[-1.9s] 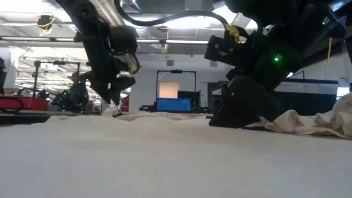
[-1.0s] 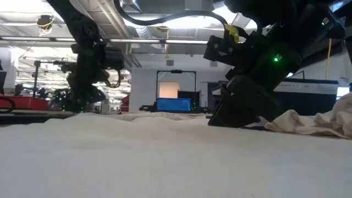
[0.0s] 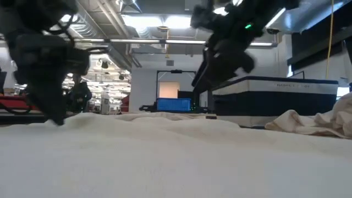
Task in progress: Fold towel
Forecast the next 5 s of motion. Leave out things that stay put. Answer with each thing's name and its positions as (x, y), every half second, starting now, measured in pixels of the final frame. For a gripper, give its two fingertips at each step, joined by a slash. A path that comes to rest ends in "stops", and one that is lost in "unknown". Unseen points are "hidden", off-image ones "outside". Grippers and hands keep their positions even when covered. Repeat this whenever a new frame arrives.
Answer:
navy and white fabric basket: (276, 102) (276, 102) (276, 102) (276, 102) (279, 102) (282, 102) (285, 103) stops
robot's left gripper: (61, 125)/(63, 118) (59, 129)/(63, 125) (62, 128)/(66, 124) (64, 127)/(68, 123) (65, 127)/(70, 122) (68, 125)/(73, 120) (37, 131)/(38, 123) (54, 109)/(51, 97) outside outside outside
robot's right gripper: (195, 93)/(193, 86) (200, 108)/(199, 102) (202, 126)/(200, 119) (201, 117)/(201, 116) (196, 94)/(197, 93) (205, 100)/(207, 95) (189, 70)/(188, 70) (231, 54)/(212, 65) outside/(289, 28) outside outside

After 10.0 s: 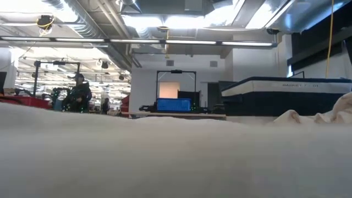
white plaid towel: (168, 140) (168, 132) (171, 107) (168, 110) (155, 112) (146, 113) (140, 114) (133, 113) (124, 112) (125, 111) (122, 115)
robot's left gripper: outside outside outside outside outside (41, 37)/(42, 37) (51, 64)/(51, 64) (59, 73)/(59, 73) (57, 75)/(57, 75) (60, 67)/(60, 67) (61, 81)/(61, 81)
robot's right gripper: outside (325, 53)/(324, 53) outside outside (219, 39)/(219, 39) (205, 76)/(205, 76) (200, 86)/(200, 86) (200, 95)/(200, 95) (195, 102)/(195, 102) (190, 82)/(190, 82) (193, 103)/(193, 103)

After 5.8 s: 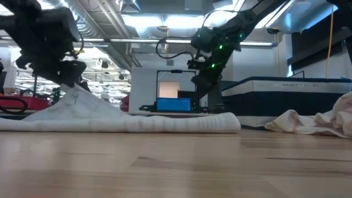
white plaid towel: (118, 121) (130, 125) (142, 129) (154, 133) (164, 138) stops
robot's left gripper: (63, 83)/(73, 85) (66, 98)/(73, 96) (33, 124)/(37, 121) outside (47, 49)/(40, 26) (81, 88)/(85, 88) (64, 111)/(69, 112) (64, 121)/(71, 119) (67, 119)/(72, 115) (66, 119)/(68, 118) (67, 119)/(67, 118)
robot's right gripper: (195, 101)/(199, 98) (200, 100)/(198, 105) (224, 130)/(218, 130) (314, 153)/(286, 151) (271, 71)/(251, 79) (205, 93)/(201, 93) (222, 110)/(217, 110) (218, 108)/(213, 109) (228, 110)/(221, 111) (237, 121)/(231, 121) (242, 127)/(236, 127)

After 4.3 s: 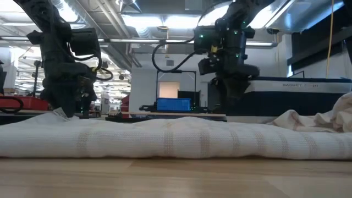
white plaid towel: (165, 138) (165, 138) (165, 138) (165, 138) (164, 136) (164, 134) (162, 131) (159, 127) (153, 122) (150, 122) (149, 123)
navy and white fabric basket: (287, 103) (291, 102) (292, 102) (292, 102) (293, 100) (293, 99) (293, 99) (293, 99) (290, 102) (288, 103) (287, 104)
robot's left gripper: (67, 119)/(70, 117) (67, 119)/(67, 118) (67, 119)/(67, 118) (67, 119)/(68, 118) (72, 115)/(72, 115) (82, 102)/(82, 102) (90, 98)/(90, 98) (89, 87)/(89, 87) (83, 85)/(83, 85) (86, 88)/(86, 88) (88, 90)/(90, 91)
robot's right gripper: (230, 111)/(223, 112) (242, 127)/(236, 127) (245, 125)/(240, 127) (247, 126)/(242, 127) (241, 119)/(240, 119) (242, 119)/(241, 119) (237, 119)/(237, 119) (230, 102)/(229, 102) (223, 98)/(223, 98) (226, 101)/(226, 101) (223, 101)/(224, 100)

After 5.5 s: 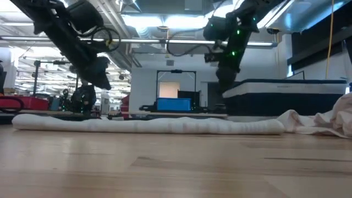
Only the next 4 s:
white plaid towel: (149, 125) (149, 125) (151, 128) (158, 131) stops
robot's left gripper: (103, 88)/(109, 89) (67, 125)/(70, 123) (27, 135)/(29, 129) (50, 86)/(43, 72) (56, 114)/(44, 115) (46, 132)/(32, 136) (46, 133)/(33, 136) (44, 133)/(32, 136) (39, 134)/(37, 135)
robot's right gripper: (219, 95)/(221, 91) (220, 105)/(215, 107) (271, 135)/(256, 135) (268, 98)/(245, 107) (250, 109)/(235, 112) (238, 112)/(227, 116) (246, 126)/(234, 127) (256, 143)/(244, 138) (252, 142)/(249, 141)

